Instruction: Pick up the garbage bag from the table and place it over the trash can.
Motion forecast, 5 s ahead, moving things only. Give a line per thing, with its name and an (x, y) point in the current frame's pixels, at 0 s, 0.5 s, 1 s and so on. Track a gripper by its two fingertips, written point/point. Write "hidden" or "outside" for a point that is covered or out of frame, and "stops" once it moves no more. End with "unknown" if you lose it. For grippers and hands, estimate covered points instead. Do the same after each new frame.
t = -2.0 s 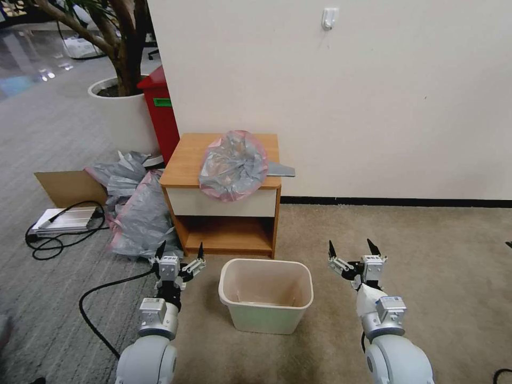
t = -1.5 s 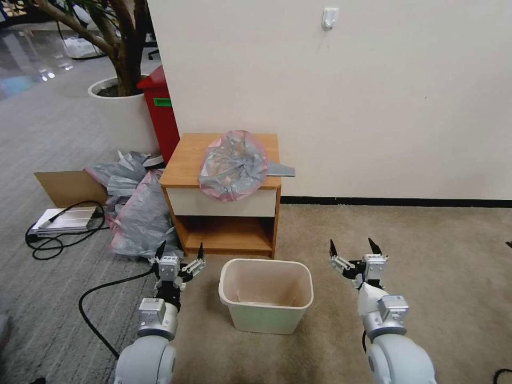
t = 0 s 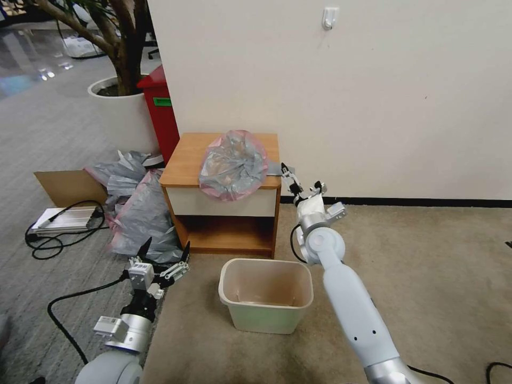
gray garbage bag with pink rim: (235, 166) (235, 166) (235, 166) (234, 173) (232, 221) (231, 261) (227, 274) (223, 280) (223, 280) (225, 279) (228, 278)
robot's left gripper: (152, 238)/(190, 242) (152, 239)/(189, 242) (149, 240)/(186, 243) (148, 239)/(186, 241) (141, 234)/(179, 234) (136, 234)/(175, 232) (142, 235)/(180, 234) (147, 237)/(184, 236) (154, 238)/(191, 239) (173, 239)/(209, 243) (187, 255)/(221, 257)
robot's right gripper: (294, 181)/(282, 164) (289, 175)/(279, 160) (285, 169)/(282, 165) (284, 166)/(284, 166) (282, 198)/(282, 198) (278, 264)/(278, 264) (279, 276)/(279, 276) (275, 282)/(275, 282) (291, 285)/(274, 281) (309, 278)/(276, 270) (343, 259)/(312, 241)

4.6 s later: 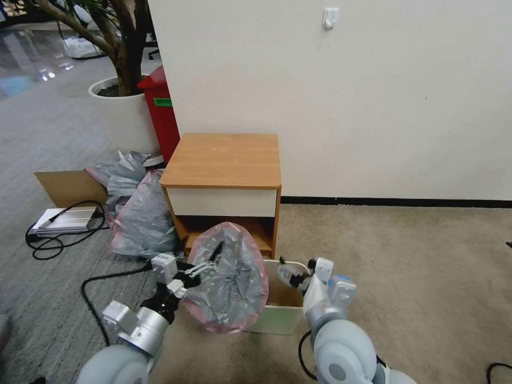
gray garbage bag with pink rim: (226, 278) (228, 278) (234, 278) (237, 278) (240, 277) (244, 276) (247, 274) (238, 277) (232, 276) stops
cream plastic trash can: (266, 295) (266, 295) (266, 295) (266, 295) (266, 295) (266, 295) (266, 295) (258, 287) (255, 282) stops
robot's left gripper: (190, 237)/(224, 242) (189, 264)/(222, 265) (203, 271)/(234, 272) (196, 256)/(229, 258) (205, 265)/(235, 265) (212, 267)/(238, 268) (225, 275)/(235, 275) (224, 274)/(225, 274) (213, 257)/(214, 257) stops
robot's right gripper: (314, 267)/(281, 258) (355, 262)/(324, 243) (367, 264)/(335, 244) (366, 266)/(334, 246) (368, 270)/(335, 251) (377, 274)/(343, 254) (379, 274)/(345, 254) (360, 262)/(326, 247) (270, 260)/(238, 272) (270, 267)/(240, 273) (256, 266)/(236, 270)

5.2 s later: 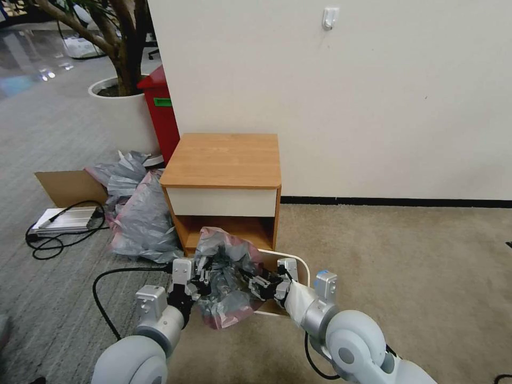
gray garbage bag with pink rim: (229, 276) (228, 275) (228, 276) (238, 271) (252, 262) (253, 257) (249, 250) (248, 247) (249, 245) (250, 247) (251, 250)
cream plastic trash can: (256, 279) (254, 278) (252, 282) (253, 282) (255, 277) (252, 263) (248, 255) (247, 252) (247, 251) (248, 254) (250, 257)
robot's left gripper: (211, 257)/(213, 257) (209, 256)/(211, 256) (208, 259)/(209, 260) (208, 259)/(210, 259) (209, 250)/(211, 250) (204, 240)/(206, 239) (202, 239)/(203, 239) (200, 242)/(201, 242) (200, 236)/(201, 236) (200, 239)/(201, 239) (201, 241)/(202, 241)
robot's right gripper: (254, 268)/(240, 271) (251, 268)/(251, 268) (247, 258)/(247, 258) (270, 237)/(270, 237) (302, 240)/(302, 240) (317, 253)/(314, 254) (326, 251)/(307, 257) (316, 256)/(289, 247) (285, 270)/(257, 263) (283, 270)/(254, 265) (278, 262)/(253, 255)

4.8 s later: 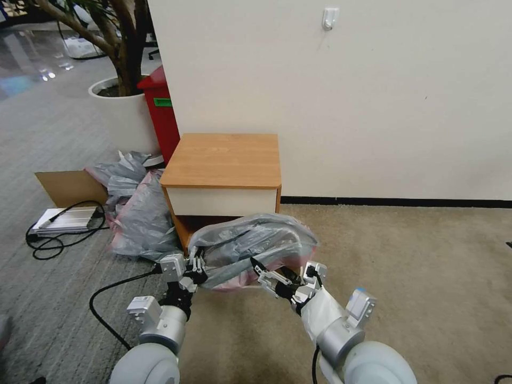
gray garbage bag with pink rim: (251, 251) (252, 247) (253, 243) (250, 241) (246, 239) (248, 244) (248, 249) (246, 256) (249, 260) stops
cream plastic trash can: (250, 258) (251, 257) (252, 255) (248, 250) (243, 244) (244, 245) (246, 248) (245, 253) stops
robot's left gripper: (202, 241)/(203, 241) (199, 241)/(200, 241) (203, 244)/(204, 244) (201, 243)/(202, 242) (195, 241)/(196, 240) (196, 241)/(197, 241) (199, 246)/(200, 246) (194, 250)/(195, 250) (201, 250)/(202, 250) stops
robot's right gripper: (280, 267)/(252, 260) (275, 257)/(253, 251) (265, 248)/(256, 245) (262, 247)/(262, 247) (265, 259)/(265, 259) (274, 272)/(274, 272) (289, 278)/(284, 279) (302, 277)/(277, 296) (327, 234)/(298, 240) (314, 239)/(297, 237) (306, 234)/(297, 233)

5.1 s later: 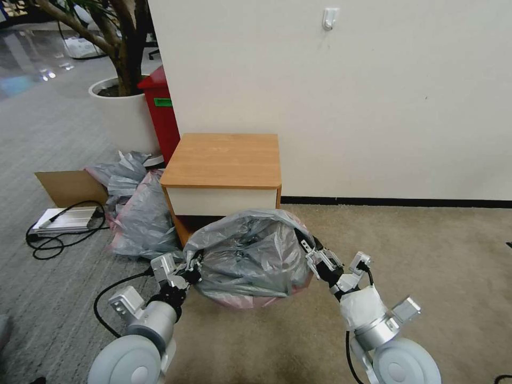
gray garbage bag with pink rim: (250, 258) (253, 259) (259, 262) (264, 264) (261, 266) (248, 269) (235, 272) (242, 275) (250, 280) (257, 283) (259, 284)
cream plastic trash can: (248, 255) (252, 258) (262, 261) (268, 264) (265, 269) (252, 272) (238, 275) (245, 280) (254, 286) (260, 290) (262, 291)
robot's left gripper: (202, 249)/(203, 248) (204, 252)/(206, 251) (216, 254)/(217, 254) (222, 249)/(224, 248) (216, 250)/(219, 249) (198, 254)/(200, 254) (194, 257)/(196, 257) (202, 258)/(204, 258) (210, 262)/(212, 262) (218, 266)/(220, 266) (217, 267)/(218, 267)
robot's right gripper: (306, 233)/(297, 231) (304, 228)/(304, 228) (310, 227)/(309, 227) (308, 244)/(307, 244) (313, 243)/(306, 244) (338, 235)/(311, 241) (297, 204)/(268, 232) (274, 246)/(268, 256) (254, 278)/(254, 278) (249, 280)/(249, 280) (254, 283)/(254, 283)

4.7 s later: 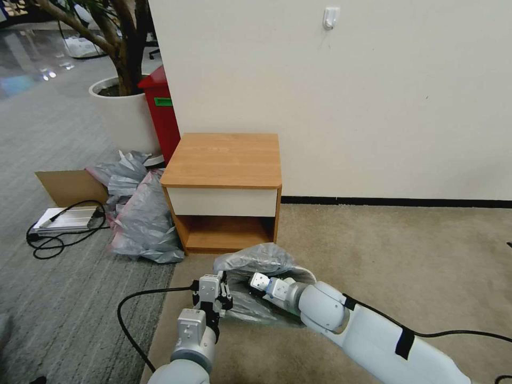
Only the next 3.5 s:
gray garbage bag with pink rim: (263, 285) (256, 284) (267, 295) (265, 298) (264, 302) stops
cream plastic trash can: (267, 293) (258, 290) (269, 300) (267, 303) (264, 306) stops
robot's left gripper: (224, 268)/(225, 268) (214, 271)/(216, 271) (227, 286)/(229, 286) (226, 295)/(228, 295) (214, 299)/(235, 295) (189, 263)/(224, 266) (164, 250)/(201, 254) (164, 250)/(201, 254)
robot's right gripper: (249, 280)/(249, 281) (257, 281)/(257, 281) (290, 234)/(284, 239) (301, 237)/(275, 250) (306, 235)/(272, 252) (328, 238)/(291, 245) (350, 253)/(313, 256) (349, 252)/(312, 256)

